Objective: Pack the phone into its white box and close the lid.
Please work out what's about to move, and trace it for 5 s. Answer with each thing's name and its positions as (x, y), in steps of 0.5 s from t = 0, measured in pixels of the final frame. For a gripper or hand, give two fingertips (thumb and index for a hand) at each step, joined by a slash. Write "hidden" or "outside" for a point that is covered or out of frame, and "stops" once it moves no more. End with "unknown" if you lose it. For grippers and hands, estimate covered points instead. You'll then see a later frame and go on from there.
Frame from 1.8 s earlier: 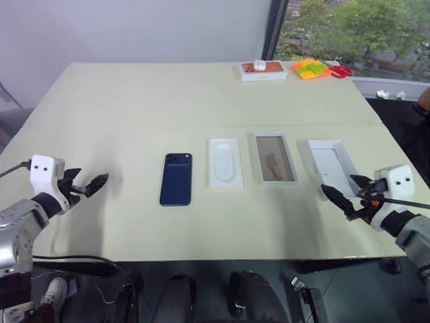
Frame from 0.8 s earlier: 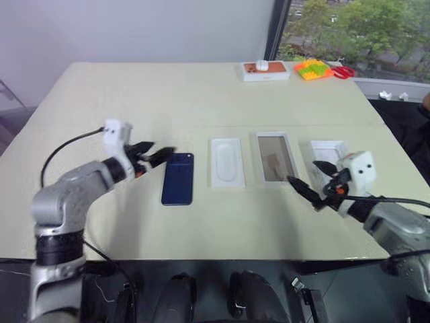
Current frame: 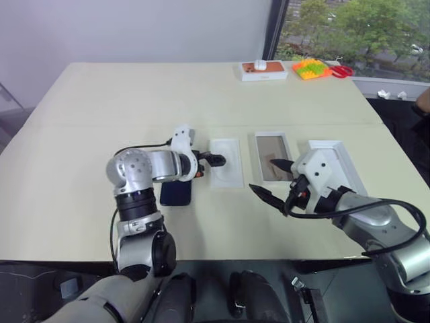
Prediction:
white insert tray: (226, 163) (226, 163) (237, 156) (249, 149) (261, 147) (267, 153) (273, 158) stops
left gripper: (226, 161)/(212, 161) (227, 164)/(216, 164) (234, 154)/(227, 158) (241, 145)/(238, 151) (251, 141)/(250, 149) (263, 147)/(255, 153) (274, 152)/(261, 157) (230, 141)/(214, 141) (195, 155)/(183, 145) (192, 186)/(183, 168) (194, 192)/(185, 173)
right gripper: (249, 184)/(270, 160) (249, 188)/(269, 164) (262, 187)/(285, 164) (276, 185)/(300, 164) (288, 184)/(312, 163) (286, 185)/(310, 163) (284, 186)/(308, 164) (278, 177)/(302, 157) (272, 170)/(289, 155) (269, 166)/(276, 159) (268, 154)/(272, 149)

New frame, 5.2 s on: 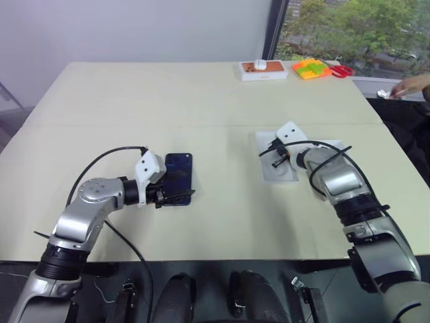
dark blue phone: (176, 179) (176, 179) (176, 179) (176, 179) (176, 179) (176, 179) (173, 180) (169, 179) (167, 178) (168, 178) (173, 176)
left gripper: (196, 191)/(186, 174) (177, 162)/(165, 149) (170, 166)/(158, 155) (168, 171)/(155, 161) (157, 166)/(139, 165) (162, 176)/(152, 183) (169, 180)/(160, 188) (185, 183)/(172, 192) (177, 182)/(167, 189) (169, 185)/(165, 189) (173, 182)/(169, 187)
right gripper: (268, 147)/(271, 143) (255, 149)/(259, 147) (245, 179)/(254, 163) (254, 190)/(262, 172) (214, 173)/(217, 170) (191, 187)/(193, 183) (187, 186)/(189, 182) (183, 187)/(185, 183) (185, 188)/(187, 184) (192, 186)/(195, 182) (216, 182)/(220, 177)
human hand: (397, 96)/(390, 95) outside (425, 127)/(420, 135) (420, 125)/(412, 132) (420, 124)/(411, 130) stops

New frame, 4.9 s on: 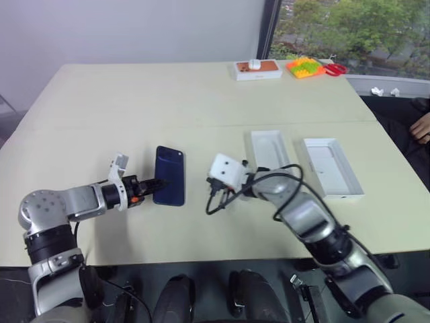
dark blue phone: (169, 176) (189, 173) (198, 172) (197, 171) (199, 166) (212, 157) (230, 169) (237, 170) (236, 172) stops
white insert tray: (274, 157) (274, 157) (276, 157) (267, 164) (247, 173) (241, 175) (236, 176) (236, 176) hidden hidden hidden
white box base: (275, 158) (275, 158) (276, 158) (267, 165) (247, 174) (241, 176) (236, 176) stops
left gripper: (169, 182)/(165, 187) (189, 179)/(184, 185) (200, 179)/(194, 184) (198, 178)/(192, 183) (199, 172)/(194, 177) (211, 163)/(206, 168) (226, 174)/(222, 177) (233, 174)/(229, 177) (234, 168)/(224, 175) (236, 161)/(218, 174) (188, 140)/(167, 138)
right gripper: (206, 180)/(210, 178) (256, 190)/(261, 176) (275, 191)/(279, 175) (267, 194)/(269, 183) (246, 199)/(248, 189) (237, 198)/(240, 182) (253, 193)/(258, 176) (259, 195)/(264, 179) (259, 193)/(264, 177) (259, 191)/(265, 175) (259, 178)/(262, 171)
human hand: (418, 122)/(409, 129) (419, 123)/(411, 129) (423, 125)/(415, 131) stops

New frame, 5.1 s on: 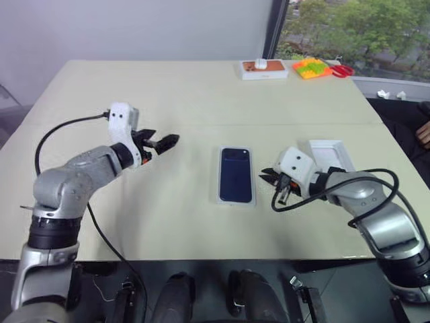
dark blue phone: (236, 175) (236, 175) (244, 176) (257, 178) (264, 180) (265, 182) (259, 182) stops
white box base: (236, 176) (236, 176) (244, 177) (257, 179) (264, 182) (265, 183) (260, 183) stops
white box lid with blue phone picture: (334, 169) (334, 169) (336, 170) (340, 171) (341, 172) (341, 172) (335, 170) (337, 170) (313, 151) (267, 134) (245, 157)
left gripper: (179, 137)/(157, 131) (200, 177)/(198, 179) (226, 185)/(225, 187) (240, 189)/(238, 190) (246, 192)/(245, 193) (247, 193)/(246, 194) (215, 182)/(214, 183) (212, 192)/(210, 193) (207, 182)/(205, 183) (192, 160)/(191, 161) (187, 153)/(186, 154)
right gripper: (259, 176)/(261, 170) (263, 178)/(265, 176) (264, 186)/(265, 183) (277, 188)/(279, 185) (284, 191)/(286, 188) (286, 192)/(288, 190) (312, 168)/(321, 158) (313, 175)/(318, 176) (298, 157)/(302, 161) (261, 139)/(266, 143) (235, 154)/(240, 158)

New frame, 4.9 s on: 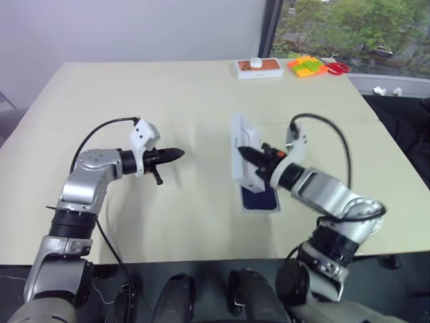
white box lid with blue phone picture: (247, 153) (236, 174) (241, 164) (229, 157) (217, 169) (223, 171) (237, 174) (243, 175) (248, 175) (254, 175) (262, 177)
left gripper: (185, 152)/(183, 153) (197, 157)/(196, 158) (200, 159)/(198, 160) (200, 159)/(199, 160) (200, 160)/(198, 162) (211, 165)/(210, 166) (241, 163)/(240, 165) (236, 155)/(234, 157) (234, 167)/(233, 168) (232, 178)/(231, 180) (240, 176)/(239, 177)
right gripper: (238, 149)/(243, 153) (223, 174)/(228, 178) (234, 162)/(239, 166) (226, 153)/(231, 158) (213, 164)/(220, 170) (228, 149)/(240, 160) (256, 149)/(277, 150) (269, 156)/(289, 149) (268, 165)/(279, 153) (267, 174)/(269, 157) (274, 181)/(280, 167)

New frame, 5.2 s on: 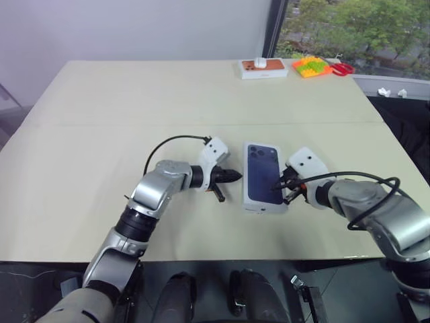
left gripper: (243, 175)/(241, 176) (243, 177)/(242, 178) (243, 179)/(242, 180) (241, 174)/(239, 176) (238, 169)/(236, 171) (237, 167)/(235, 168) (244, 170)/(242, 171) (230, 164)/(228, 165) (247, 178)/(245, 179) (247, 174)/(245, 175) (243, 168)/(241, 170)
right gripper: (277, 185)/(284, 172) (277, 185)/(282, 173) (275, 184)/(279, 174) (280, 184)/(283, 176) (286, 183)/(288, 177) (288, 182)/(290, 178) (282, 178)/(284, 174) (283, 176)/(284, 172) (282, 176)/(284, 172) (278, 176)/(280, 171) (275, 176)/(277, 171)

